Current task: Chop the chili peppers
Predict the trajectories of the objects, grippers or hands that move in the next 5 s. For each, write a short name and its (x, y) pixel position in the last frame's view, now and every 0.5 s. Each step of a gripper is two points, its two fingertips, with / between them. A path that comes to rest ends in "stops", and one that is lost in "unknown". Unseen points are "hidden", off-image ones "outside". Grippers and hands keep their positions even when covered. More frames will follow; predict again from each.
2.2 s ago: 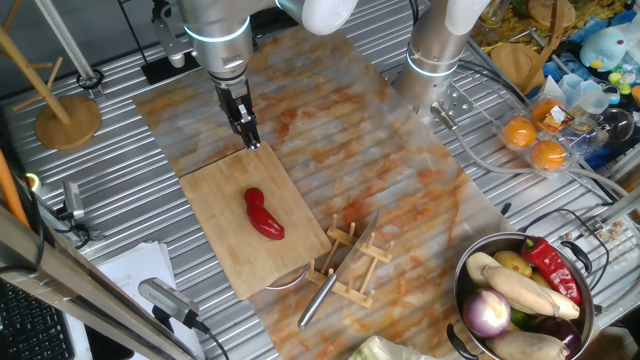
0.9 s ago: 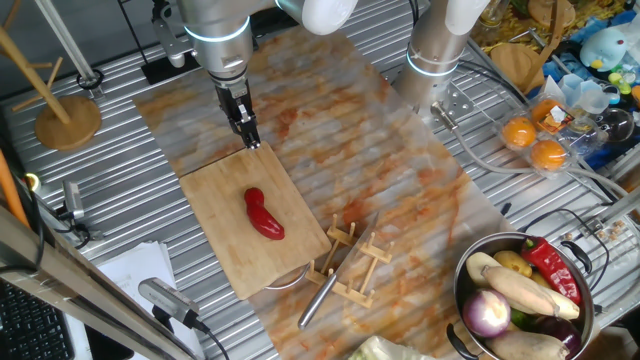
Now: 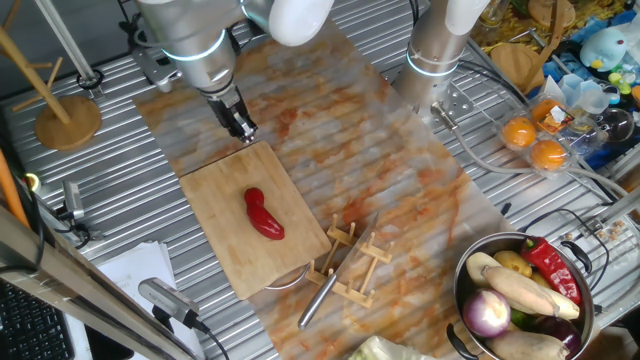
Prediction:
gripper: (248, 143)/(239, 133) (244, 150)/(244, 150) (248, 154)/(248, 154) (247, 155)/(247, 155) (247, 154)/(247, 154) (263, 171)/(263, 171) (294, 199)/(294, 199) (299, 202)/(299, 202) (319, 219)/(311, 214) (333, 242)/(325, 237) (336, 254)/(329, 248)

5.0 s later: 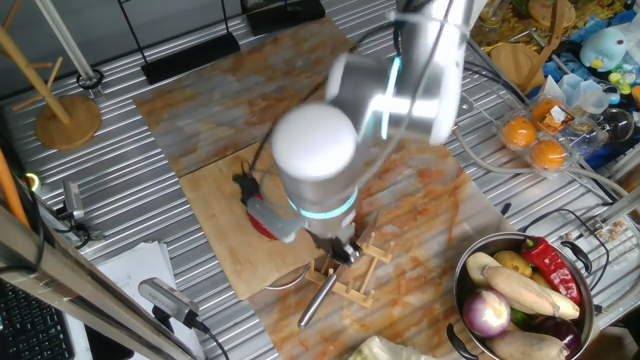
gripper: (333, 247)/(326, 241) (342, 258)/(335, 252) (344, 259)/(337, 253) (345, 261)/(338, 255) (345, 264)/(338, 259) (343, 270)/(336, 264) stops

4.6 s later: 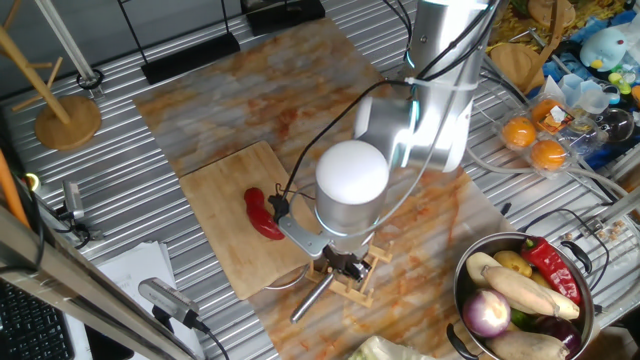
steel kitchen knife: (338, 267) (336, 263) (334, 257) (326, 236) (296, 219) (274, 210) (275, 208) (273, 210) (261, 205) (245, 198) (230, 191)
gripper: (341, 270)/(337, 266) (337, 265)/(337, 265) (337, 259)/(337, 259) (331, 236)/(330, 236) (302, 212)/(302, 211) (277, 214)/(276, 214) (276, 212)/(275, 211) (276, 212)/(276, 212) (277, 212)/(276, 211) (271, 206)/(270, 205) (233, 196)/(233, 196)

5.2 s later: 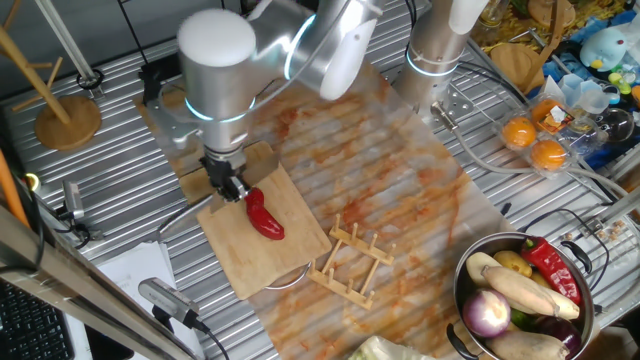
steel kitchen knife: (222, 196) (224, 201) (222, 200) (225, 198) (224, 198) (231, 193) (233, 193) (235, 192) stops
gripper: (226, 198)/(226, 198) (226, 205)/(226, 204) (226, 203)/(225, 203) (228, 202)/(228, 201) (227, 202)/(227, 202) (232, 197)/(232, 197) (237, 193)/(237, 193) (237, 195)/(237, 195) (240, 194)/(240, 194) stops

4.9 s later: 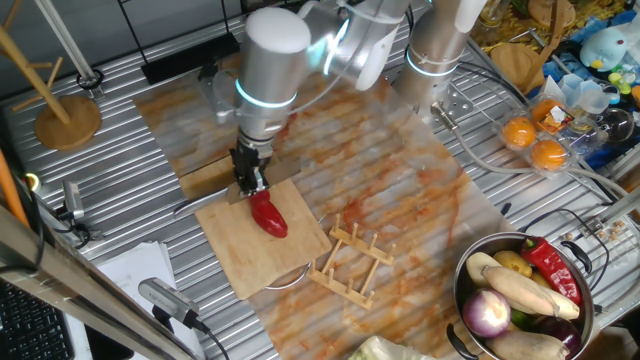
steel kitchen knife: (240, 189) (232, 192) (229, 196) (220, 207) (227, 201) (234, 198) (235, 194) (235, 193) (236, 195) (230, 196) (227, 190)
red chili pepper: (267, 213) (263, 213) (261, 216) (252, 218) (261, 217) (268, 213) stops
gripper: (242, 193)/(242, 193) (237, 195)/(236, 194) (231, 200)/(231, 200) (219, 211)/(218, 211) (228, 206)/(228, 206) (234, 199)/(234, 199) (236, 194)/(236, 194) (237, 193)/(237, 193) (237, 197)/(237, 196) (231, 200)/(230, 199) (226, 193)/(226, 193)

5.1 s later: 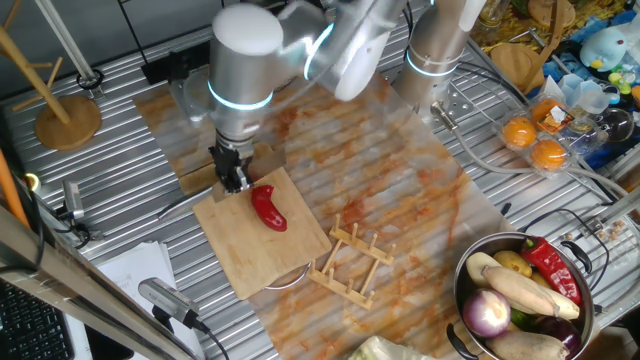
steel kitchen knife: (226, 188) (226, 192) (226, 192) (227, 196) (233, 205) (236, 199) (239, 197) stops
gripper: (229, 190)/(228, 189) (228, 197)/(227, 196) (229, 196)/(229, 196) (230, 200)/(230, 200) (234, 211)/(234, 210) (239, 204)/(238, 203) stops

